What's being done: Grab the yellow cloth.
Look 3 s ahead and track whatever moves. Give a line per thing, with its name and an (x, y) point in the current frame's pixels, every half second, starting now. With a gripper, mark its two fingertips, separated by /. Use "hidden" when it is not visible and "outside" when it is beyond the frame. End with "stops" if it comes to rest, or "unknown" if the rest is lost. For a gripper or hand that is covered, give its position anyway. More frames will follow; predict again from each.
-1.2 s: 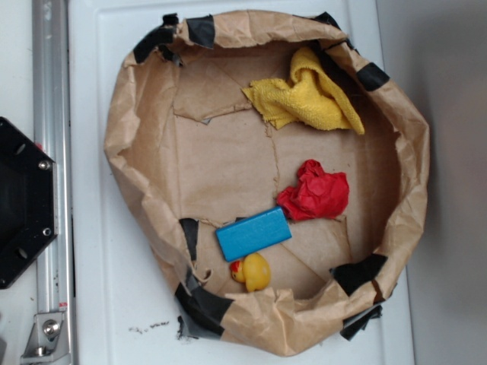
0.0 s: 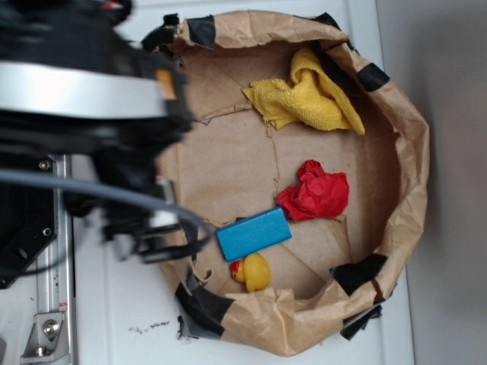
yellow cloth: (306, 96) hidden hidden hidden hidden hidden (329, 91)
black robot gripper: (126, 156)/(167, 148) (219, 144)/(265, 134) (276, 132)/(324, 121) (279, 117)/(326, 109) (287, 100)/(327, 102) (297, 93)/(321, 95) (308, 75)/(323, 77)

